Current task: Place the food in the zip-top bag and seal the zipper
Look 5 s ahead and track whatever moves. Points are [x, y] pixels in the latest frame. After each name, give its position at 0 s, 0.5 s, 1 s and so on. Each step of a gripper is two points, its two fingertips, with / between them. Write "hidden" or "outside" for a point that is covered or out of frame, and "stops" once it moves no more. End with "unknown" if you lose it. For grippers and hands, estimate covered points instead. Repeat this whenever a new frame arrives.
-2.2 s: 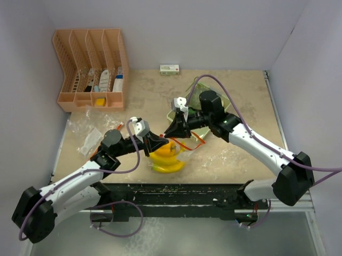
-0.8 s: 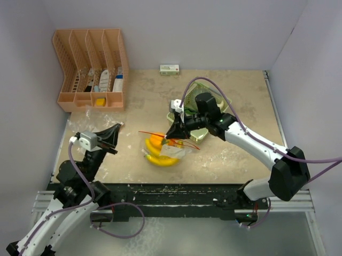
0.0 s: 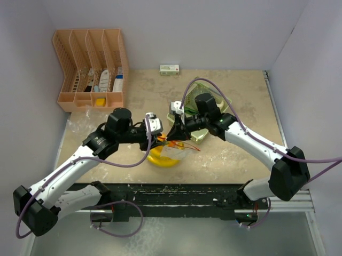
clear zip-top bag with red zipper: [167, 150] [167, 150] [168, 150] [160, 146] [145, 140] [140, 133] [148, 122] [144, 113] [140, 103] [138, 99] [137, 100]
yellow banana bunch: [163, 155] [164, 155] [164, 155] [155, 150] [139, 145] [134, 138] [144, 128] [142, 119] [139, 111] [138, 107] [138, 108]
orange bell pepper: [159, 141] [160, 142] [160, 142] [150, 138] [134, 132] [128, 127] [136, 119] [133, 109] [130, 100] [129, 96] [128, 97]
robot's left gripper: [162, 135]/[164, 143] [160, 142]/[162, 148] [157, 139]/[157, 139] [146, 130]/[146, 130] [129, 121]/[129, 121] [122, 117]/[122, 117] [137, 105]/[137, 105] [124, 93]/[143, 97] [111, 109]/[130, 114] [99, 132]/[118, 131] [97, 135]/[115, 133]
robot's right gripper: [167, 139]/[167, 138] [167, 140]/[167, 139] [167, 140]/[167, 139] [167, 136]/[167, 135] [168, 134]/[168, 133] [168, 137]/[172, 123] [164, 124]/[175, 110] [165, 127]/[175, 114] [164, 131]/[174, 118] [165, 133]/[173, 119] [168, 134]/[175, 119]

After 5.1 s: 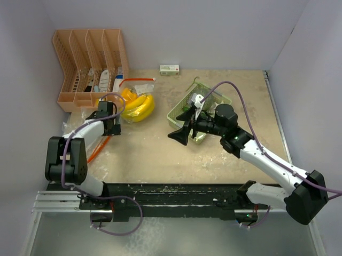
clear zip-top bag with red zipper: [89, 135] [94, 136] [107, 136] [127, 134] [132, 132] [138, 130] [140, 128] [140, 124] [142, 121] [143, 119] [144, 121]
robot's left gripper: [99, 134]/[115, 133] [109, 133]/[109, 133] [121, 115]/[121, 115] [133, 120]/[133, 120] [134, 119]/[134, 119] [136, 120]/[136, 120] [134, 125]/[136, 124] [140, 124]/[151, 126] [140, 120]/[152, 122] [139, 118]/[152, 119] [135, 120]/[149, 118]
robot's right gripper: [168, 134]/[176, 118] [170, 136]/[177, 119] [166, 136]/[174, 121] [145, 148]/[152, 135] [141, 139]/[148, 134] [143, 129]/[144, 128] [155, 119]/[155, 119] [151, 124]/[151, 124] [150, 124]/[150, 124] [152, 121]/[152, 121] [152, 120]/[152, 120]

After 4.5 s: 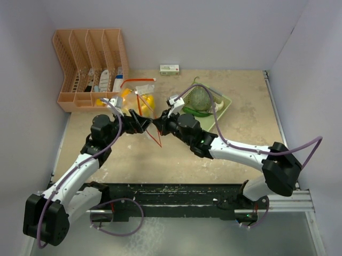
clear zip-top bag with red zipper: [143, 118] [144, 122] [144, 124] [146, 125] [146, 132] stops
robot's left gripper: [139, 118]/[151, 119] [135, 121]/[149, 118] [141, 119]/[141, 119] [133, 123]/[133, 123] [136, 131]/[136, 131] [139, 133]/[139, 133] stops
robot's right gripper: [152, 120]/[152, 120] [152, 120]/[152, 120] [152, 120]/[152, 120] [167, 119]/[167, 119] [160, 125]/[168, 122] [157, 124]/[172, 116] [193, 89]/[212, 91] [193, 84]/[209, 83] [194, 84]/[205, 83] [198, 85]/[202, 84] [198, 85]/[198, 85]

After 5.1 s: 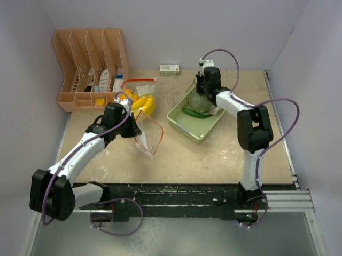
clear zip-top bag with red zipper: [148, 133] [148, 133] [148, 133] [148, 133] [149, 134] [150, 136] [150, 136] [151, 138] [153, 142] [152, 145] [151, 142]
green netted melon: [201, 101] [201, 100] [201, 100] [200, 102] [202, 96] [190, 112] [167, 120] [158, 131] [159, 140] [161, 144] [158, 146]
robot's left gripper: [141, 132]/[141, 132] [141, 132]/[141, 132] [142, 132]/[142, 132] [143, 132]/[143, 132] [143, 132]/[143, 132] [144, 136]/[144, 136] [146, 134]/[146, 134] [148, 134]/[148, 134] [150, 136]/[150, 136] [149, 138]/[149, 138] [151, 131]/[151, 131]
robot's right gripper: [197, 85]/[198, 85] [192, 89]/[203, 88] [185, 82]/[198, 80] [192, 83]/[192, 83] [197, 80]/[197, 80] [186, 81]/[186, 81] [163, 95]/[163, 95] [147, 106]/[147, 106] [146, 114]/[146, 114] [150, 119]/[150, 119] [150, 122]/[150, 122]

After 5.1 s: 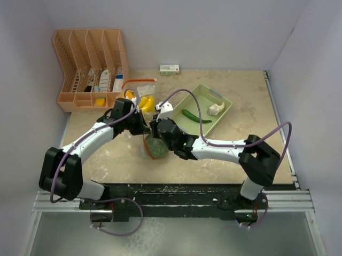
clear zip-top bag with red zipper: [151, 142] [154, 144] [155, 145] [154, 143] [155, 141] [153, 141] [152, 141] [155, 142] [159, 141] [168, 142] [170, 146]
green netted melon: [157, 146] [162, 149] [163, 149] [159, 147] [155, 144] [150, 146] [145, 151] [157, 144] [167, 135] [169, 133] [166, 142]
robot's left gripper: [151, 132]/[151, 132] [155, 138]/[155, 138] [155, 137]/[155, 137] [156, 132]/[156, 132] [166, 133]/[166, 133] [162, 141]/[162, 141] [158, 148]/[158, 148] [158, 141]/[158, 141] [159, 130]/[159, 130] [169, 133]/[169, 133] [171, 136]/[171, 136]
robot's right gripper: [150, 123]/[150, 123] [149, 133]/[166, 127] [162, 145]/[177, 138] [158, 154]/[169, 147] [158, 152]/[167, 147] [163, 144]/[173, 141] [166, 141]/[167, 140] [173, 131]/[174, 131] [185, 127]/[186, 127] [185, 115]/[186, 115] [173, 124]/[174, 123]

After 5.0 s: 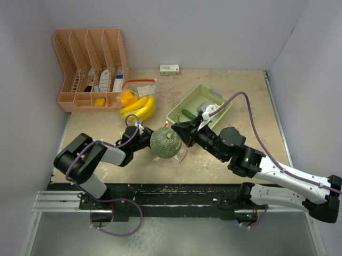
clear zip-top bag with red zipper: [170, 146] [169, 150] [166, 152] [162, 140] [160, 135] [159, 137] [156, 137] [151, 135] [151, 133] [153, 132] [157, 131]
green netted melon: [166, 142] [165, 142] [169, 145] [171, 150] [174, 152] [179, 151] [182, 151] [185, 150] [199, 149] [217, 147] [227, 145]
robot's left gripper: [171, 137]/[171, 137] [170, 142]/[170, 142] [167, 146]/[167, 146] [167, 132]/[167, 132] [165, 139]/[165, 139] [167, 137]/[167, 137] [159, 128]/[159, 128] [145, 131]/[145, 131] [146, 130]/[146, 130] stops
robot's right gripper: [173, 124]/[173, 124] [173, 124]/[174, 123] [182, 133]/[183, 132] [186, 139]/[187, 139] [197, 137]/[198, 136] [191, 133]/[192, 133] [193, 131]/[193, 131] [184, 134]/[193, 132] [172, 125]/[190, 117] [157, 136]/[171, 127] [176, 122]/[176, 122]

